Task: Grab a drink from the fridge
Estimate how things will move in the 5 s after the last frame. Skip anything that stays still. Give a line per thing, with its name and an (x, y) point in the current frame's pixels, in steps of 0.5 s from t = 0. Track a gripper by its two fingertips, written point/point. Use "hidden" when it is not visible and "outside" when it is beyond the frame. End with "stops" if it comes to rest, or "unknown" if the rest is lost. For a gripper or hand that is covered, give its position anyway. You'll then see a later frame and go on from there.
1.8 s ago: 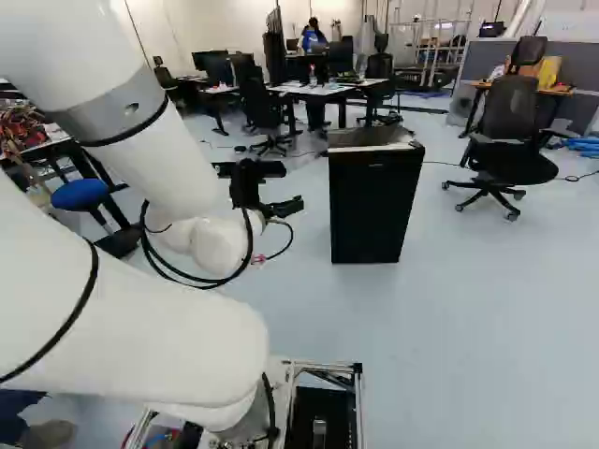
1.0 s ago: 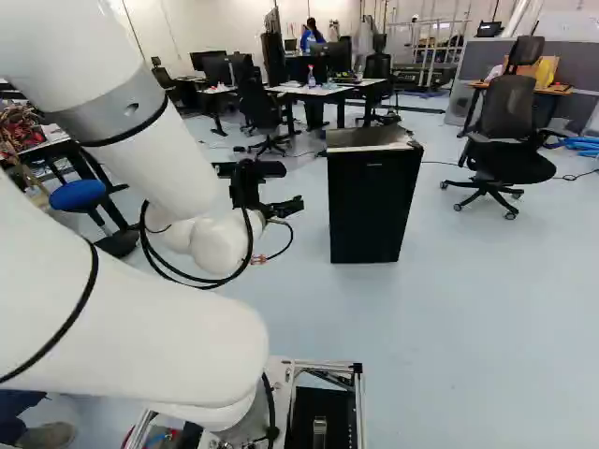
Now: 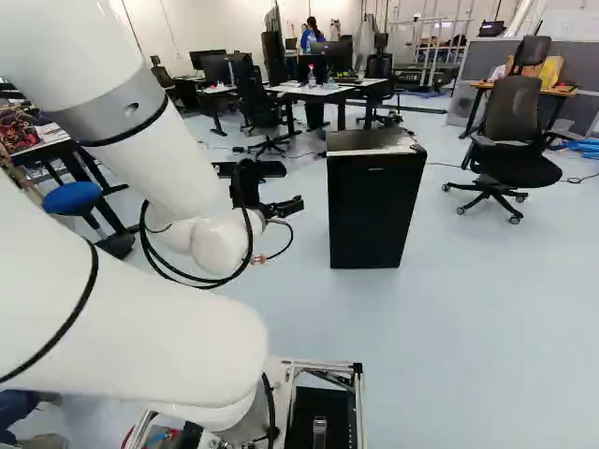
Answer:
black mini fridge door: (373, 209) (369, 213) (365, 217) (361, 222) (357, 225) (353, 229) stops
black gripper with orange fingertips: (253, 194)/(300, 197) (253, 194)/(300, 197) (253, 194)/(300, 197) (253, 194)/(300, 197) (253, 194)/(300, 197) (253, 194)/(300, 197) (253, 194)/(300, 197) (253, 193)/(300, 197) (254, 188)/(299, 192) (255, 184)/(298, 189) (258, 183)/(298, 188)

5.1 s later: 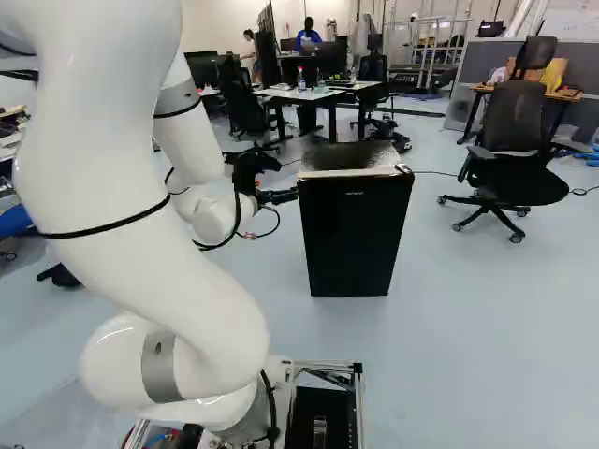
black gripper with orange fingertips: (258, 182)/(299, 188) (267, 183)/(301, 192) (276, 185)/(307, 195) (282, 183)/(310, 195) (287, 181)/(313, 195) (291, 180)/(315, 195) (291, 179)/(315, 194) (292, 180)/(315, 195) (293, 181)/(316, 195) stops

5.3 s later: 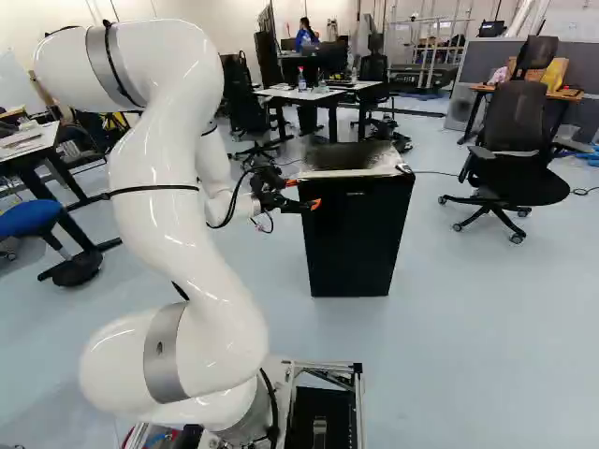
black mini fridge door: (353, 233) (354, 237) (354, 240) (354, 240) (354, 240) (355, 243) (355, 245) (357, 248) (359, 251) (361, 254) (364, 256)
black gripper with orange fingertips: (299, 182)/(320, 199) (302, 184)/(323, 201) (304, 185)/(324, 204) (305, 188)/(325, 209) (306, 191)/(326, 213) (308, 194)/(328, 218) (310, 197)/(330, 223) (313, 201)/(332, 229) (316, 205)/(333, 235) (320, 209)/(336, 242) (328, 214)/(340, 249)

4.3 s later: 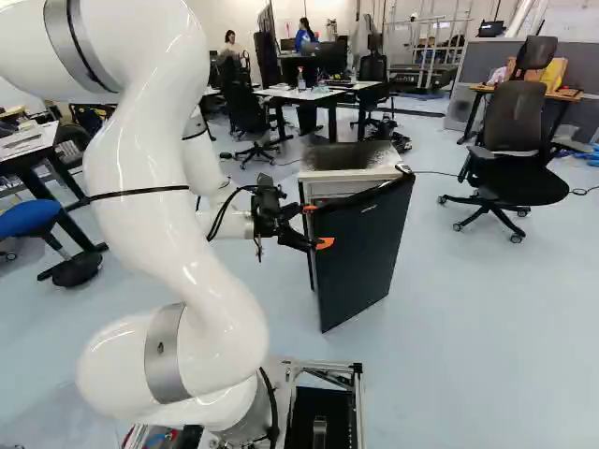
black mini fridge door: (360, 253) (363, 255) (365, 258) (368, 261) (371, 263) (373, 266) (377, 268) (381, 270) (386, 272) (390, 273) (398, 274)
black gripper with orange fingertips: (317, 208)/(334, 239) (325, 212)/(338, 246) (333, 216)/(343, 253) (342, 221)/(347, 259) (351, 225)/(351, 264) (360, 229)/(355, 269) (370, 231)/(361, 270) (381, 232)/(367, 271) (389, 233)/(374, 272) (398, 236)/(379, 275) (407, 239)/(382, 279)

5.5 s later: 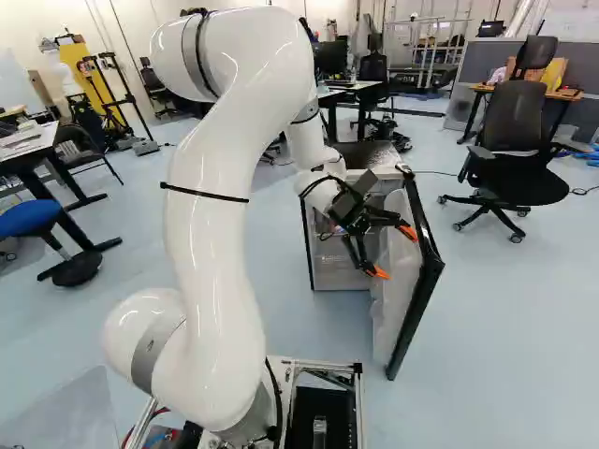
black mini fridge door: (406, 275) (416, 276) (426, 276) (435, 275) (442, 274) stops
black gripper with orange fingertips: (417, 240)/(389, 278) (432, 240)/(403, 278) (450, 241)/(417, 277) (467, 242)/(430, 276) (479, 243)/(438, 276) (481, 238)/(447, 274) (475, 224)/(458, 266) (464, 211)/(464, 254) (453, 201)/(468, 241) (440, 192)/(468, 230) (420, 190)/(457, 225)

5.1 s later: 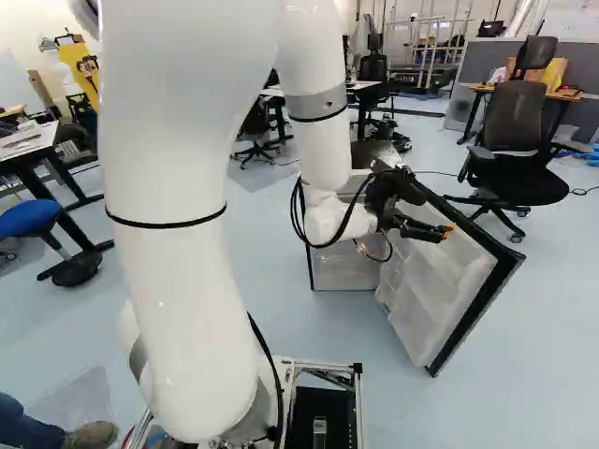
black gripper with orange fingertips: (416, 190)/(455, 224) (388, 196)/(431, 224) (361, 203)/(406, 224) (343, 207)/(389, 222) (332, 208)/(377, 219) (327, 210)/(370, 219) (325, 213)/(367, 222) (325, 215)/(364, 223) (324, 218)/(362, 225) (323, 219)/(360, 225) (323, 218)/(357, 224)

